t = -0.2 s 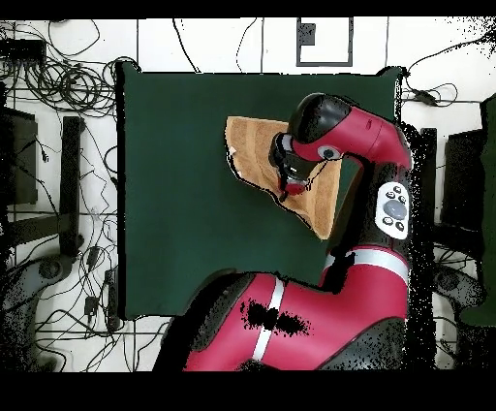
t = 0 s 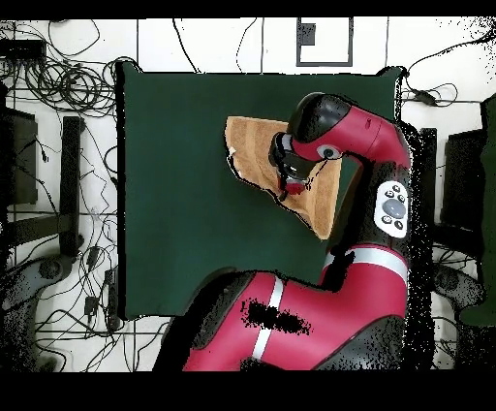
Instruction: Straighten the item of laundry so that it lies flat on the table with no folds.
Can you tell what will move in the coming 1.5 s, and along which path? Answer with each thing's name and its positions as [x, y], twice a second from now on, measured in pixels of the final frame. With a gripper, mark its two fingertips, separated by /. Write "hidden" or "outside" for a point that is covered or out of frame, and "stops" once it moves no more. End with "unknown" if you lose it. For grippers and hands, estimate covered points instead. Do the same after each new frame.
gripper: [284, 194]/[284, 195] [284, 193]/[284, 193] [285, 187]/[285, 187] [286, 183]/[286, 183]

